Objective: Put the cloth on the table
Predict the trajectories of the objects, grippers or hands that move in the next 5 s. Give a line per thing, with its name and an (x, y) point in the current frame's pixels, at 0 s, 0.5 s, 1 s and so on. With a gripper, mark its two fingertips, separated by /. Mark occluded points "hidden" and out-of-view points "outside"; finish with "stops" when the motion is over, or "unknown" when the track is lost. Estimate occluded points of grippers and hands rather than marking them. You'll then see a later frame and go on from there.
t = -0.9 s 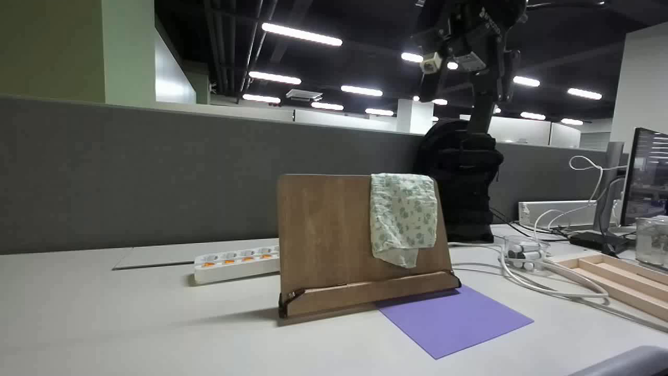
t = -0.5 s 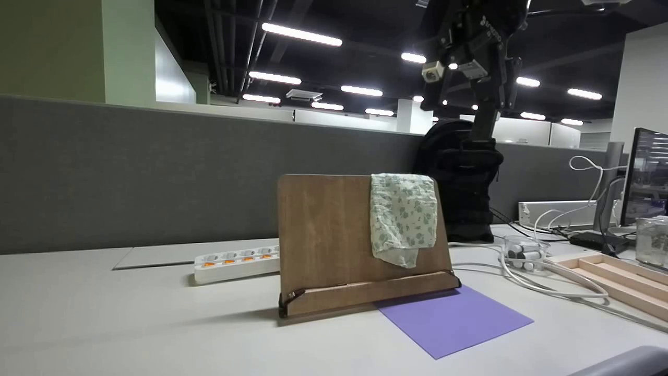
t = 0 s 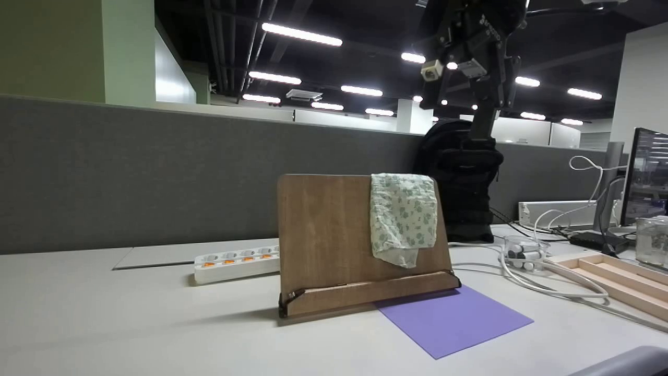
black robot gripper: (427, 108)/(479, 139) (456, 111)/(504, 128) (466, 133)/(510, 135) (464, 134)/(505, 136) (462, 136)/(500, 137) (455, 147)/(489, 149) (439, 166)/(469, 166) (422, 184)/(446, 183) (411, 189)/(428, 188) (411, 185)/(417, 184) (412, 186)/(415, 185)

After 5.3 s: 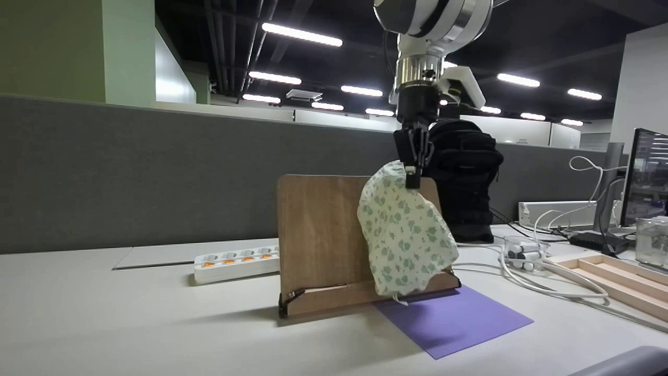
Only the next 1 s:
white cloth with green print: (404, 234) (411, 304) (406, 334)
black robot gripper: (412, 189)/(415, 188) (411, 201)/(417, 202) (406, 198)/(419, 205)

